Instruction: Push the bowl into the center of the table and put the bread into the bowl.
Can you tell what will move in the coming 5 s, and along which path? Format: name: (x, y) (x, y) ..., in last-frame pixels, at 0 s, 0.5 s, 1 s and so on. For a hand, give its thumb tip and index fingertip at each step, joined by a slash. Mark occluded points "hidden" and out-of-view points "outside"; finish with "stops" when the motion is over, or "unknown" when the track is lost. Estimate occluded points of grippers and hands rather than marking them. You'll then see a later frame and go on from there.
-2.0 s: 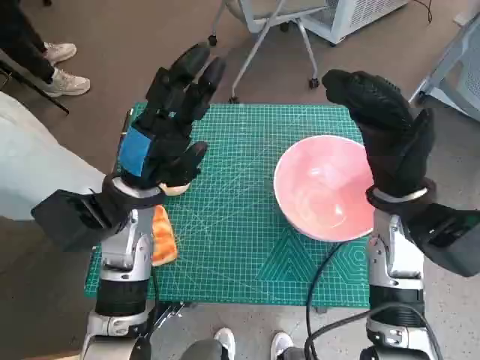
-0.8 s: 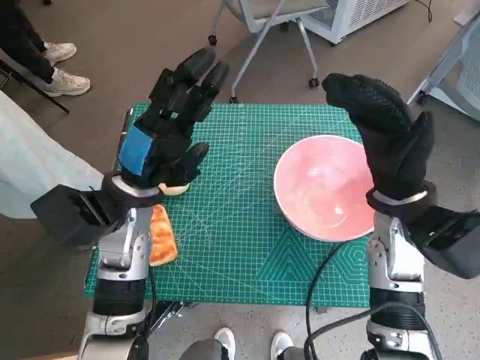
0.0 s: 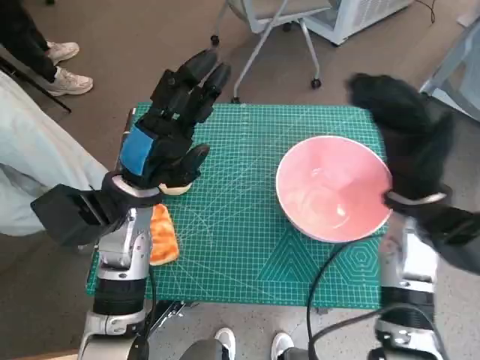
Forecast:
pink bowl: (332, 188) (332, 188) (332, 188) (332, 188) (324, 183) (304, 177) (290, 174) (264, 175) (258, 177) stops
left robot hand: (207, 147)/(215, 52) (203, 146)/(209, 50) (203, 146)/(207, 51) (202, 146)/(205, 51) (197, 149)/(199, 53) (190, 153)/(188, 58) (184, 155)/(180, 61) (179, 158)/(173, 65) (180, 158)/(173, 65) (187, 157)/(181, 64) (198, 150)/(192, 55)
right robot hand: (447, 115)/(351, 80) (478, 124)/(422, 92) (478, 144)/(439, 121) (461, 157)/(426, 142) (432, 156)/(397, 143) (411, 144)/(375, 132) (401, 137)/(365, 124) (371, 129)/(335, 119) (362, 124)/(325, 117) (382, 100)/(341, 90) (396, 74)/(344, 58)

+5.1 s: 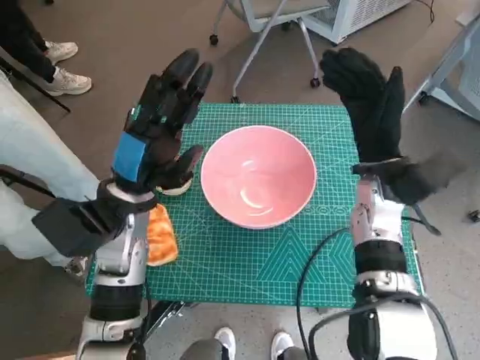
left robot hand: (200, 147)/(195, 51) (213, 133)/(215, 23) (217, 133)/(226, 16) (205, 138)/(225, 23) (168, 171)/(199, 72) (126, 210)/(168, 132) (117, 239)/(168, 180) (128, 251)/(181, 206) (136, 253)/(188, 219) (140, 249)/(190, 221) (144, 250)/(182, 233)
right robot hand: (397, 68)/(341, 49) (413, 84)/(323, 54) (416, 93)/(320, 62) (413, 94)/(317, 63) (413, 94)/(317, 64) (413, 95)/(317, 65) (409, 95)/(315, 66) (408, 94)/(314, 66) (411, 93)/(314, 65) stops

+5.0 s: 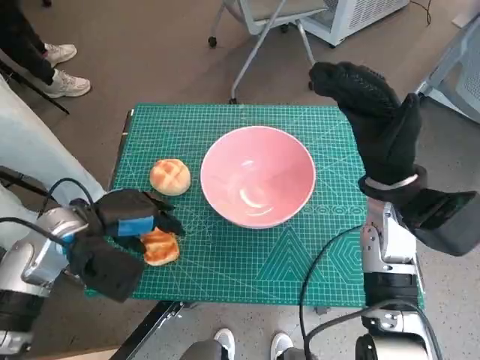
long ridged bread roll: (157, 235) (155, 240) (152, 246) (150, 240) (150, 231) (150, 228) (147, 230) stops
left robot hand: (144, 250)/(182, 233) (144, 254)/(177, 242) (142, 260)/(171, 250) (140, 255)/(170, 243) (138, 244)/(169, 231) (150, 210)/(178, 200) (182, 175)/(211, 171) (193, 168)/(230, 157) (159, 186)/(207, 154) (132, 204)/(189, 155) (129, 225)/(184, 169)
right robot hand: (413, 95)/(314, 67) (413, 96)/(314, 68) (411, 97)/(313, 69) (412, 97)/(313, 70) (413, 97)/(314, 70) (414, 97)/(316, 71) (417, 97)/(318, 72) (422, 100)/(321, 73) (425, 104)/(325, 75) (427, 107)/(328, 76) (422, 104)/(323, 76)

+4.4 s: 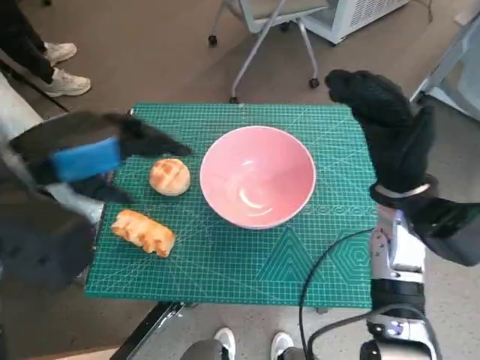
long ridged bread roll: (144, 232) (144, 232) (144, 232) (144, 232) (144, 232) (142, 224) (141, 216) (139, 208) (193, 149) (230, 142) (263, 148)
left robot hand: (132, 200)/(190, 152) (130, 221)/(185, 166) (127, 242)/(181, 180) (126, 256)/(178, 193) (131, 247)/(184, 205) (132, 239)/(178, 203) (132, 231)/(172, 202) (133, 222)/(167, 201) (184, 168)/(223, 141) (219, 160)/(260, 137) (251, 165)/(293, 146)
right robot hand: (428, 107)/(329, 76) (423, 105)/(324, 76) (419, 102)/(320, 76) (416, 100)/(316, 76) (420, 98)/(318, 76) (421, 99)/(320, 77) (422, 99)/(322, 78) (423, 100)/(324, 79) (422, 97)/(325, 79) (426, 100)/(327, 79) (431, 104)/(330, 79)

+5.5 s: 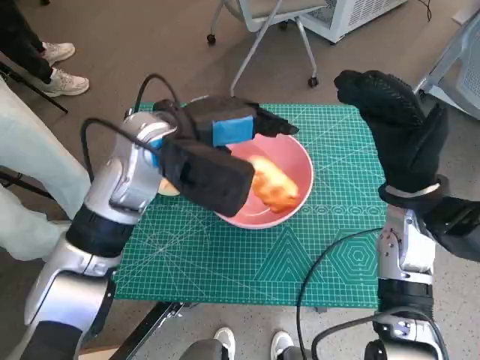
long ridged bread roll: (271, 184) (257, 178) (259, 182) stops
round bread bun: (170, 177) (170, 177) (170, 177) (170, 177) (170, 177) (170, 177) (170, 177) hidden hidden (158, 148) (172, 130)
left robot hand: (245, 169)/(297, 130) (219, 166)/(270, 88) (159, 162)/(190, 65) (140, 173)/(167, 88) (156, 182)/(181, 112) (165, 190)/(187, 130) (173, 199)/(192, 148) (172, 201)/(192, 157) (165, 195)/(185, 164) (156, 172)/(180, 143) (172, 154)/(196, 114)
right robot hand: (439, 106)/(339, 76) (439, 105)/(339, 76) (434, 109)/(337, 79) (428, 101)/(330, 78) (426, 95)/(325, 76) (428, 96)/(328, 77) (430, 97)/(330, 77) (430, 99)/(331, 78) stops

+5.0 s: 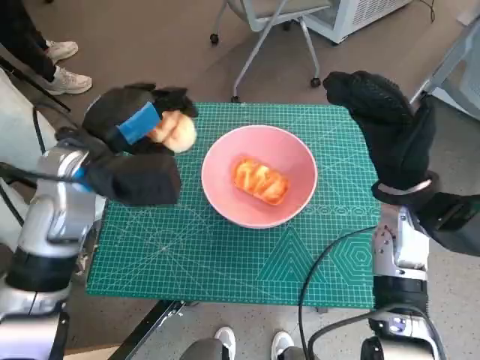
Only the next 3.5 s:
round bread bun: (172, 130) (229, 155) (251, 177) (253, 177) (238, 198) (241, 194) stops
left robot hand: (172, 154)/(196, 114) (220, 175)/(261, 139) (242, 195)/(277, 168) (241, 196)/(284, 157) (253, 196)/(287, 123) (247, 176)/(259, 79) (209, 139)/(194, 31) (182, 122)/(170, 15)
right robot hand: (427, 101)/(327, 78) (424, 100)/(325, 81) (423, 103)/(325, 83) (426, 103)/(328, 82) (432, 101)/(334, 79) (433, 95)/(332, 70) (441, 81)/(333, 55) (446, 78)/(335, 48)

